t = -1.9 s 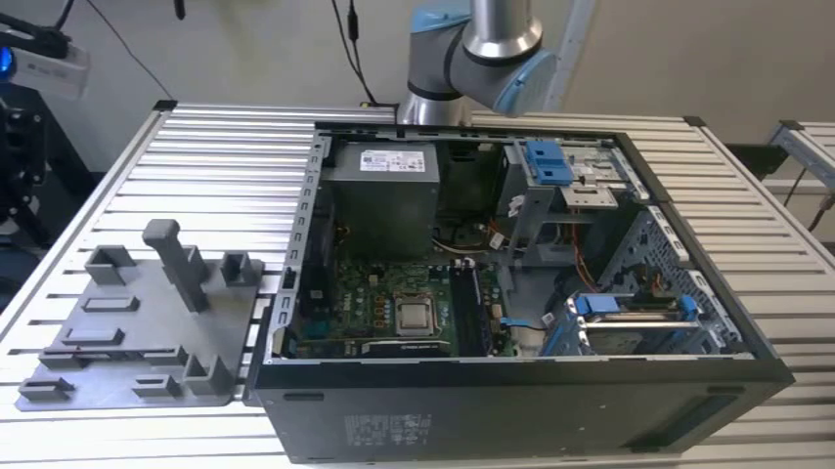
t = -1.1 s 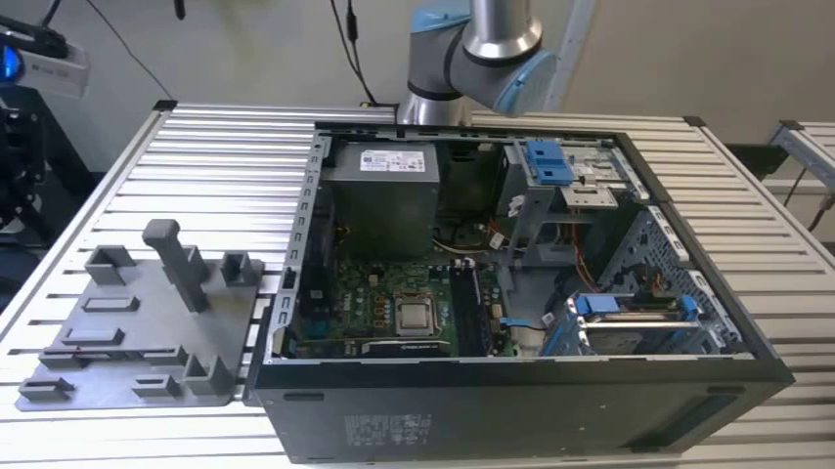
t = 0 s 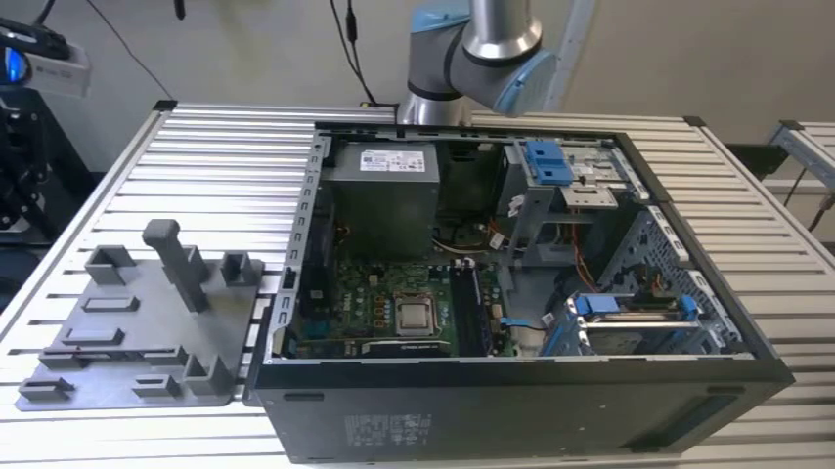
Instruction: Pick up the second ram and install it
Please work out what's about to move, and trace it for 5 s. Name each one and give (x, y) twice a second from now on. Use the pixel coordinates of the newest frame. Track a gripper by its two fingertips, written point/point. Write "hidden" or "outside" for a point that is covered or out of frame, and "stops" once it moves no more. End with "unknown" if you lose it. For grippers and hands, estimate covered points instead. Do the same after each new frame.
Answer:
gripper: (42, 241)/(41, 242) (41, 242)/(41, 243) (41, 242)/(41, 243) (43, 239)/(39, 246) (48, 231)/(33, 254) (51, 225)/(28, 259) (52, 226)/(30, 260) (55, 230)/(33, 264) (57, 237)/(36, 271) (58, 247)/(37, 282) (60, 250)/(39, 285)

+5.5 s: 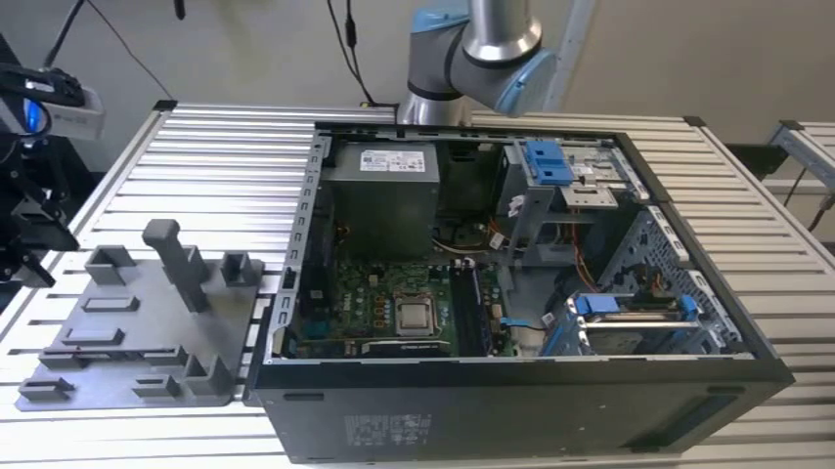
gripper: (63, 253)/(42, 288) (66, 257)/(46, 292) (70, 263)/(51, 298) (75, 270)/(56, 304) (79, 276)/(61, 310) (82, 278)/(64, 312) (84, 277)/(66, 312) (84, 279)/(67, 313) (85, 283)/(68, 317) (84, 287)/(68, 321) (82, 290)/(67, 323)

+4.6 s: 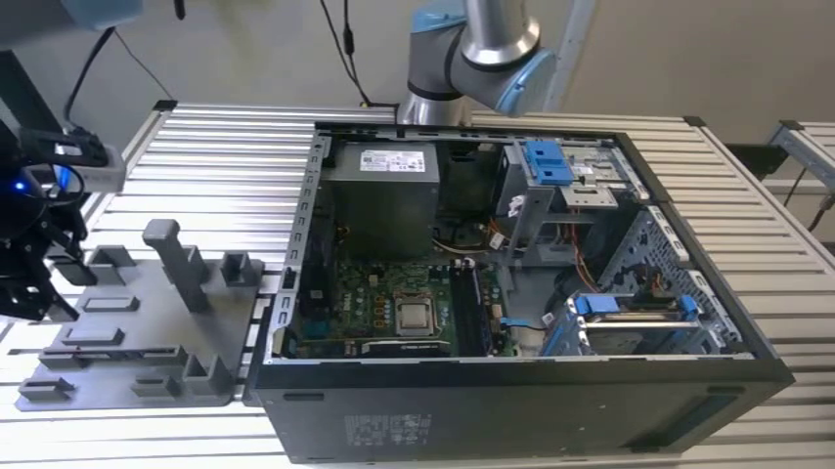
gripper: (84, 288)/(68, 321) (83, 291)/(67, 324) (87, 296)/(72, 330) (91, 301)/(76, 335) (94, 306)/(80, 339) (98, 309)/(85, 342) (101, 314)/(88, 347) (105, 319)/(92, 352) (108, 325)/(96, 357) (110, 330)/(98, 363) (112, 335)/(101, 368)

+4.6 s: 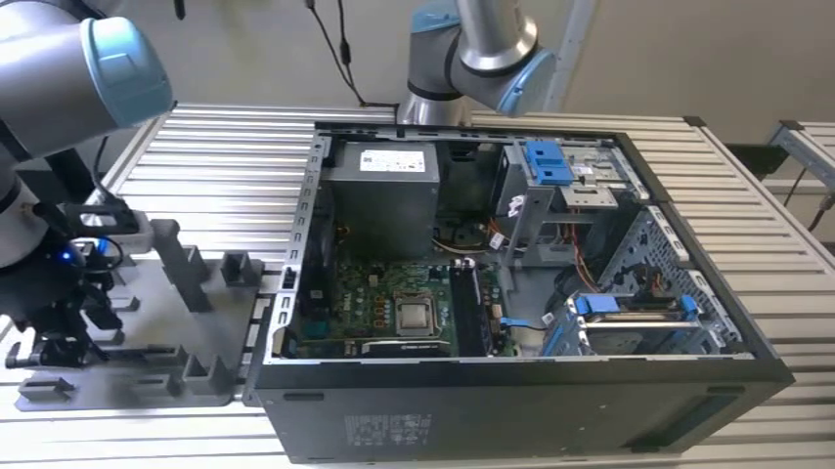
gripper: (110, 331)/(99, 364) (112, 336)/(101, 368) (113, 338)/(102, 370) (114, 338)/(102, 371) (113, 339)/(102, 372) (114, 339)/(103, 372) (114, 339)/(103, 372) (114, 339)/(103, 372) (112, 346)/(106, 366) (111, 349)/(107, 363) (110, 353)/(108, 359)

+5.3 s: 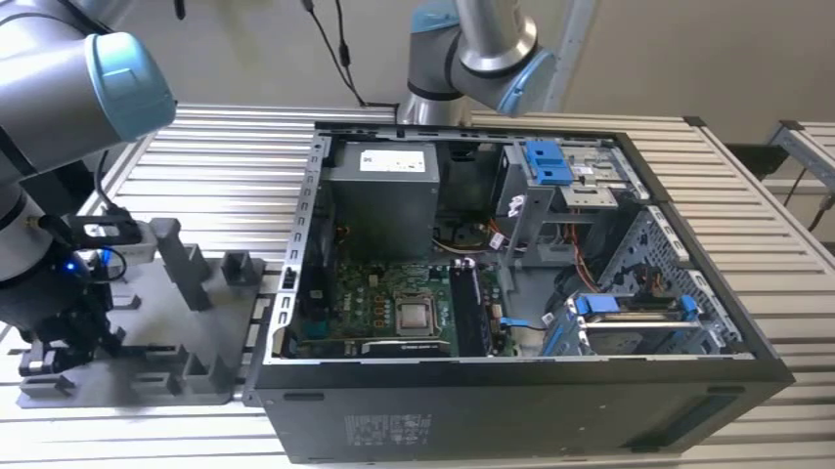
gray RAM stick: (112, 353) (112, 352) (112, 352) (112, 352) (112, 352) (110, 349) (108, 345) (106, 341) (102, 335) (95, 328) (93, 324)
gripper: (110, 353)/(108, 359) (110, 354)/(109, 358) (110, 354)/(109, 358) (110, 354)/(109, 358) (110, 354)/(109, 358) (108, 352)/(106, 355) (105, 349)/(104, 353) (103, 347)/(102, 351) (96, 340)/(95, 343) (86, 329)/(84, 333) (85, 328)/(83, 331)

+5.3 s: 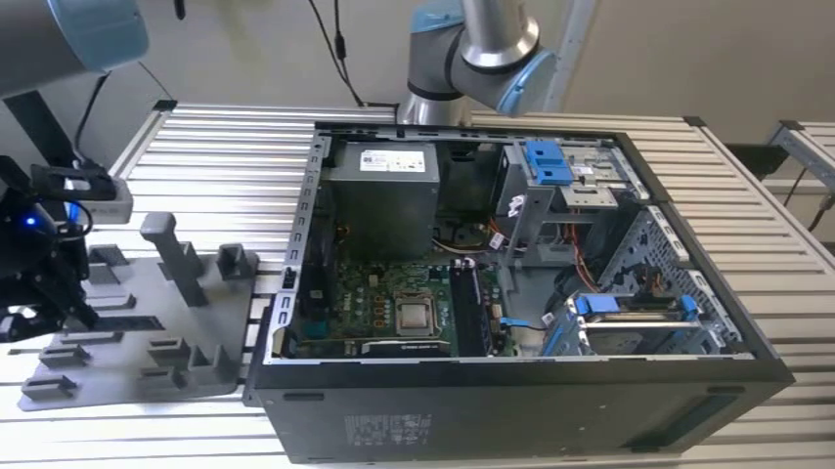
gray RAM stick: (93, 324) (92, 324) (90, 321) (87, 318) (84, 313) (81, 307) (78, 303) (75, 299) (73, 295) (70, 290) (68, 287)
gripper: (85, 327)/(83, 331) (85, 327)/(83, 330) (83, 324)/(81, 328) (79, 320)/(77, 324) (74, 315)/(72, 319) (69, 310)/(68, 314) (65, 306)/(63, 310) (61, 302)/(59, 306) (57, 298)/(55, 302) (56, 293)/(54, 297) (55, 285)/(53, 289)

